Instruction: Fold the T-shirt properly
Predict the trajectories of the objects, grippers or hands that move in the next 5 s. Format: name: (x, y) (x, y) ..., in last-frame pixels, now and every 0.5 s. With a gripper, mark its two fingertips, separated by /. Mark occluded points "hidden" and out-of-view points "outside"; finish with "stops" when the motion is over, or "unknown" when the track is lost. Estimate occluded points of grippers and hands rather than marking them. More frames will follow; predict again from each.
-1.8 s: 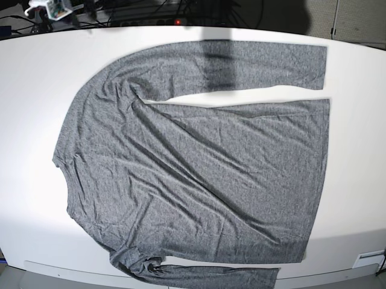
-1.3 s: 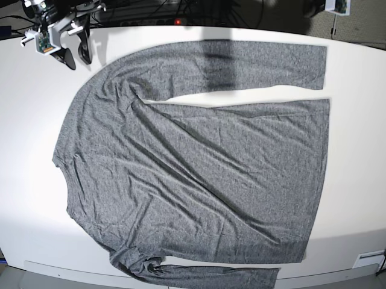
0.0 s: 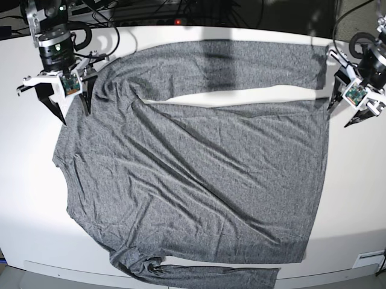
robot's left gripper: (341, 123)/(328, 109) (343, 123)/(329, 111) (339, 107)/(327, 94) (343, 112)/(336, 96) (338, 112)/(333, 96) (318, 112)/(315, 98) (321, 110)/(319, 96) (325, 97)/(325, 96) (324, 104)/(322, 95) (319, 102)/(318, 101) (318, 104)/(318, 103)
robot's right gripper: (93, 109)/(74, 119) (84, 132)/(64, 144) (84, 119)/(67, 132) (86, 125)/(68, 140) (86, 124)/(68, 139) (84, 115)/(67, 130) (84, 115)/(67, 130) (86, 115)/(69, 130) (85, 115)/(69, 130) (87, 115)/(70, 129) (97, 105)/(82, 120)

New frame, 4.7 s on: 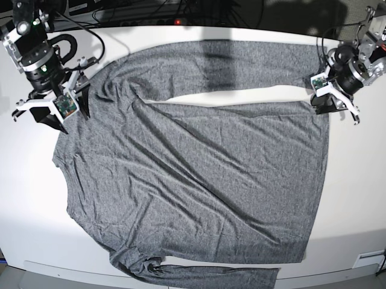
grey long-sleeved T-shirt: (192, 163) (192, 163) (192, 163) (192, 163) (192, 163) (191, 166) (190, 171) (189, 172) (189, 175) (189, 178) (190, 179)
robot's left gripper: (315, 108)/(312, 99) (319, 104)/(318, 103) (319, 104)/(319, 103) (319, 104)/(319, 103) (318, 104)/(318, 104) (320, 110)/(320, 110) (323, 136)/(322, 135) (323, 143)/(323, 142) (323, 169)/(322, 169) (316, 170)/(316, 170) (319, 186)/(319, 186)
robot's right gripper: (90, 115)/(73, 129) (99, 111)/(84, 124) (153, 108)/(140, 121) (149, 106)/(135, 118) (146, 111)/(145, 112) (144, 122)/(143, 123) (121, 152)/(120, 152) (140, 156)/(138, 156) (134, 165)/(133, 165) (136, 184)/(134, 185) (133, 191)/(132, 191)

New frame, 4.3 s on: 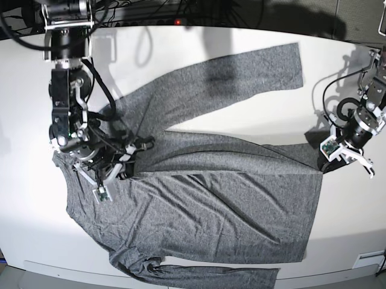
robot's left gripper: (322, 170)/(322, 170) (314, 184)/(314, 184) (315, 182)/(314, 182) (305, 183)/(304, 182) (304, 189)/(304, 188) (304, 188)/(303, 188) (304, 188)/(303, 188) (315, 199)/(308, 193) (322, 196)/(315, 192) (324, 156)/(317, 149) (296, 85)/(289, 77)
robot's right gripper: (134, 180)/(132, 181) (135, 189)/(134, 190) (136, 196)/(134, 197) (137, 192)/(136, 193) (137, 201)/(135, 201) (140, 203)/(128, 206) (140, 202)/(128, 206) (140, 203)/(128, 206) (141, 206)/(129, 211) (106, 197)/(95, 205) (88, 174)/(78, 183)

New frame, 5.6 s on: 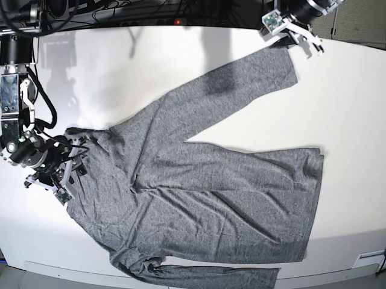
robot's left gripper: (271, 46)/(263, 34) (276, 46)/(269, 35) (275, 55)/(267, 44) (273, 58)/(264, 48) (272, 52)/(271, 52) (272, 53)/(272, 52) (272, 53)/(272, 52) (272, 53)/(272, 52) (272, 53)/(272, 52) (269, 58)/(269, 58) (274, 80)/(274, 79)
robot's right gripper: (89, 175)/(78, 184) (89, 175)/(78, 184) (89, 175)/(78, 184) (88, 175)/(78, 184) (86, 146)/(78, 159) (105, 119)/(102, 141) (109, 110)/(112, 129) (124, 114)/(125, 128) (120, 116)/(120, 117) (120, 131)/(120, 132) (120, 140)/(120, 140)

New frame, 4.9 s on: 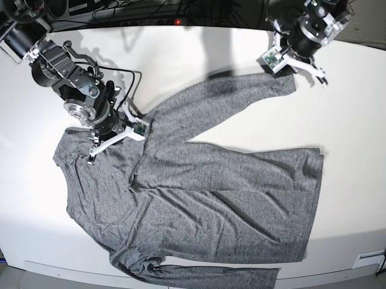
grey long-sleeved T-shirt: (190, 187) (189, 195) (189, 199) (188, 203) stops
robot's left gripper: (273, 74)/(273, 74) (279, 105)/(278, 105) (281, 131)/(281, 131) (284, 164)/(284, 163) (289, 184)/(288, 183) (276, 202)/(275, 202) (275, 203)/(274, 202) (279, 232)/(278, 232) (283, 226)/(282, 226) stops
robot's right gripper: (120, 138)/(120, 138) (121, 156)/(121, 156) (104, 178)/(104, 178) (115, 172)/(114, 172) (100, 186)/(100, 187) (96, 188)/(96, 189) (77, 196)/(77, 196) (78, 180)/(78, 180) (100, 193)/(99, 194) (149, 186)/(142, 191) (141, 170)/(134, 175)

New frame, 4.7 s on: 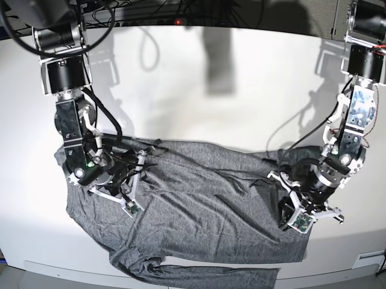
grey long-sleeved T-shirt: (188, 204) (188, 204) (188, 204) (188, 204) (188, 204) (188, 204) (188, 204) (188, 204) (188, 203) (190, 194) (194, 170)
robot's left gripper: (281, 226)/(280, 226) (281, 225)/(280, 225) (281, 225)/(280, 225) (281, 225)/(280, 225) (271, 222)/(270, 222) (282, 208)/(278, 205) (292, 195)/(285, 188) (287, 195)/(278, 192) (279, 169)/(270, 167) (286, 150)/(278, 147) (296, 113)/(288, 110)
robot's right gripper: (146, 180)/(139, 186) (143, 172)/(137, 177) (134, 181)/(133, 182) (112, 201)/(112, 201) (100, 204)/(100, 204) (106, 204)/(105, 204) (114, 204)/(105, 207) (124, 192)/(116, 194) (125, 168)/(117, 169) (127, 144)/(119, 147) (132, 108)/(124, 111)

